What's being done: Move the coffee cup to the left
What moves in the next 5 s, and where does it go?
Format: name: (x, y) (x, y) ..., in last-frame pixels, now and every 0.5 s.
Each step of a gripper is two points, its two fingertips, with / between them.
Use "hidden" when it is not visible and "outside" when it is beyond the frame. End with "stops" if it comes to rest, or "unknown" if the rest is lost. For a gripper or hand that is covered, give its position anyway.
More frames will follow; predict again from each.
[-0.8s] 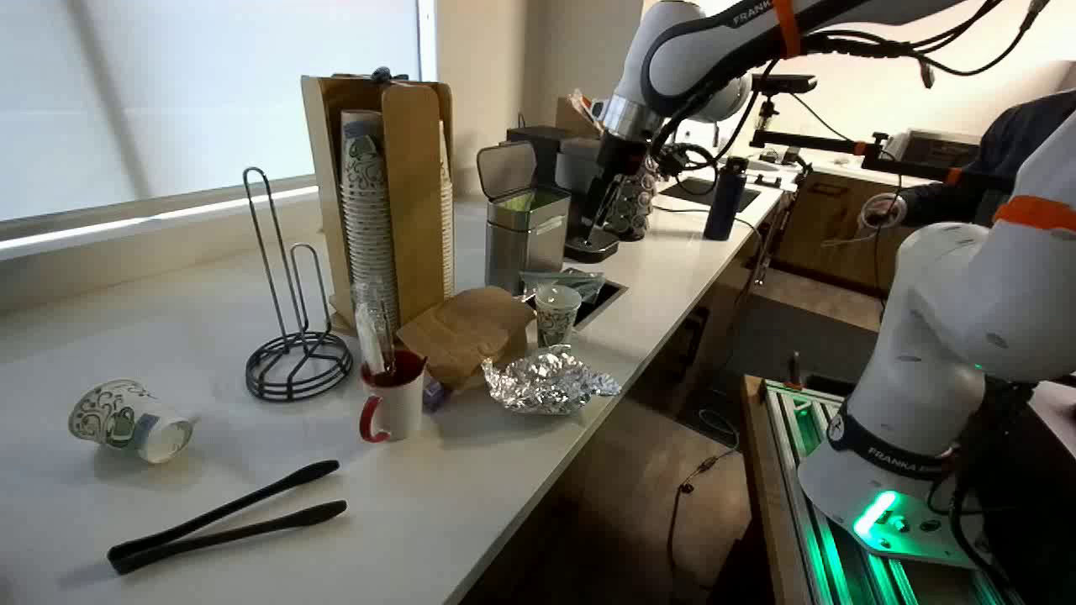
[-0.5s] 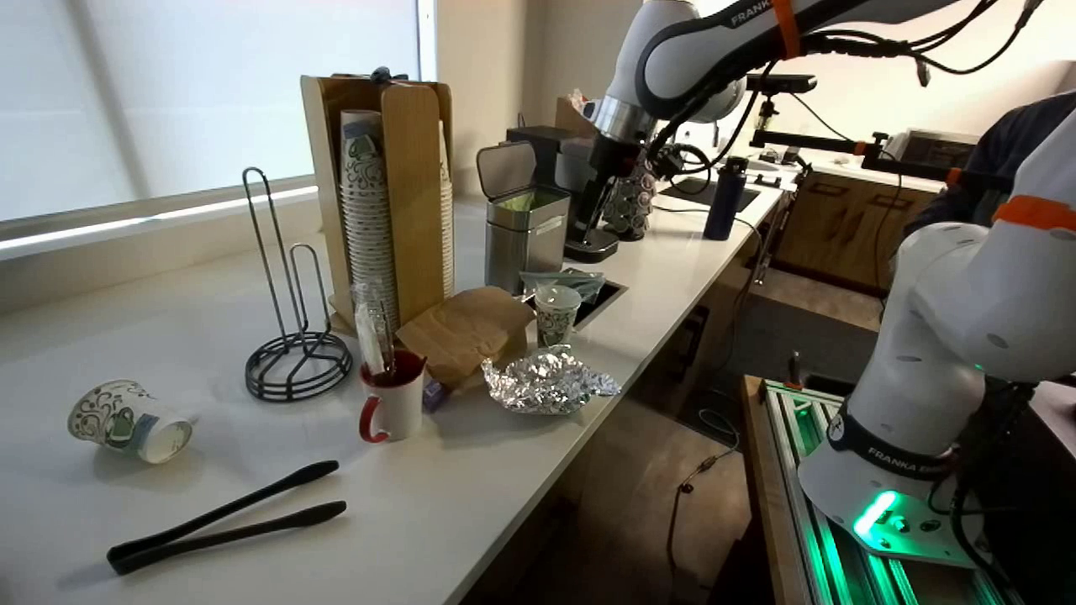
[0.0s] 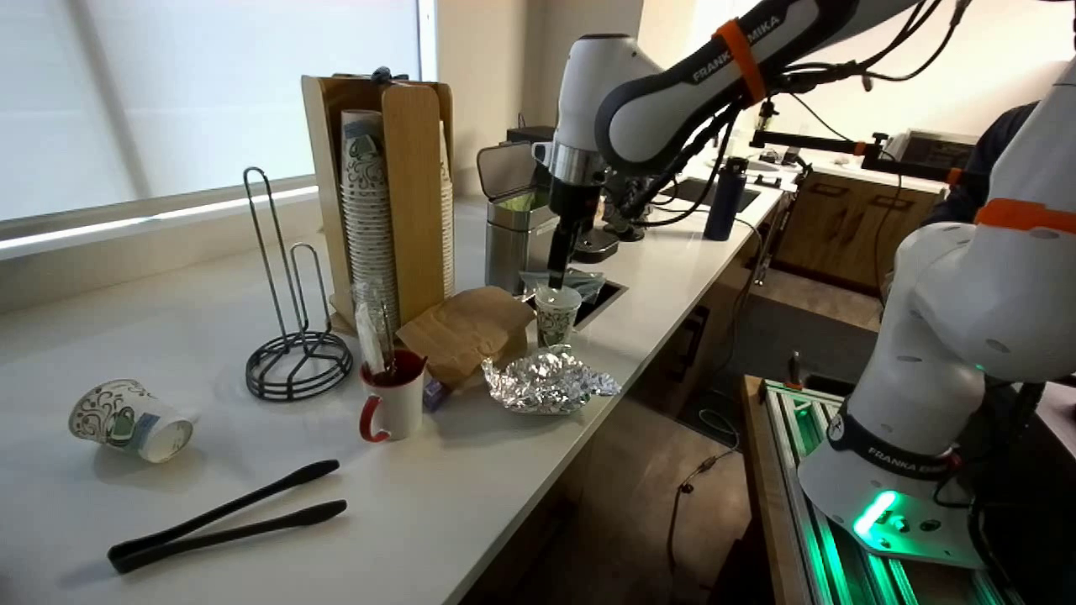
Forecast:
patterned paper coffee cup: (557, 316) (557, 316) (557, 316) (557, 316) (557, 316) (541, 273) (525, 230) (487, 231) (456, 239) (382, 297) (309, 355)
clear plastic zip bag: (562, 287) (562, 287) (562, 287) (562, 287) (562, 289) (550, 238) (538, 187) (486, 175) (456, 176) (365, 228) (276, 280)
brown paper bag: (466, 334) (466, 334) (466, 334) (466, 334) (466, 334) (458, 327) (451, 319) (480, 338) (489, 341) stops
gripper: (564, 263)/(556, 288) (574, 285)/(558, 312) (555, 283)/(536, 308) (552, 296)/(538, 315) (547, 311)/(544, 315) (532, 270)/(531, 271) (529, 222)/(530, 224) (503, 212)/(504, 214) (482, 222)/(483, 225) (454, 234)/(457, 237) (338, 343)/(342, 346)

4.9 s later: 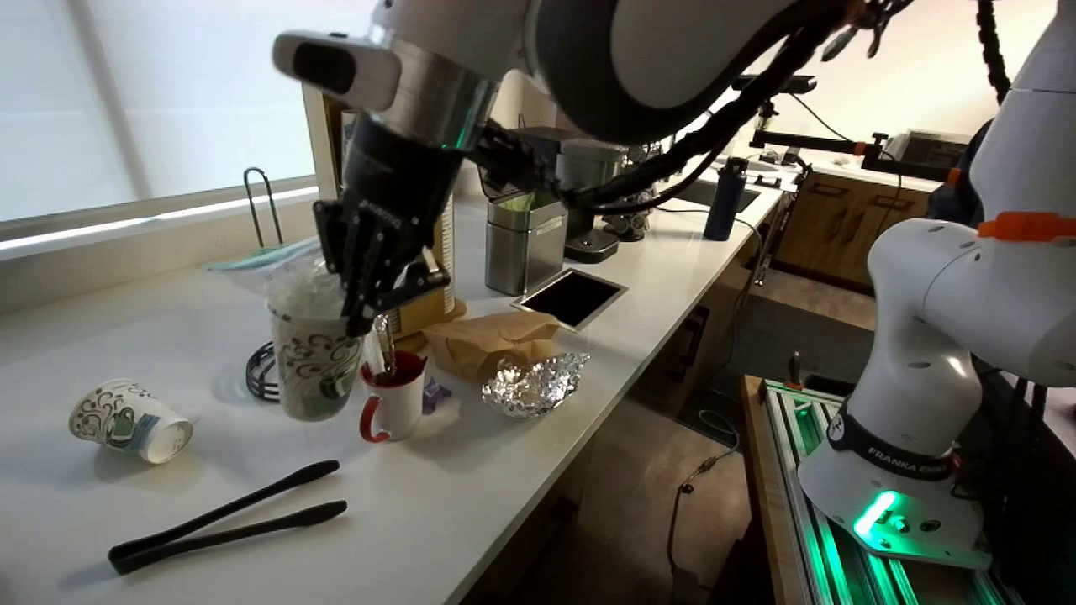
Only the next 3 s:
patterned paper coffee cup: (318, 348) (255, 401) (233, 454) (223, 507) (212, 560) stops
clear plastic zip bag: (286, 272) (212, 330) (187, 390) (175, 451) (163, 513) (173, 504) (178, 499)
gripper: (352, 326)/(356, 329) (280, 389)/(285, 392) (272, 456)/(276, 459) (248, 543)/(254, 547) (191, 520)/(238, 560) (235, 459)/(300, 528) (403, 414)/(438, 487)

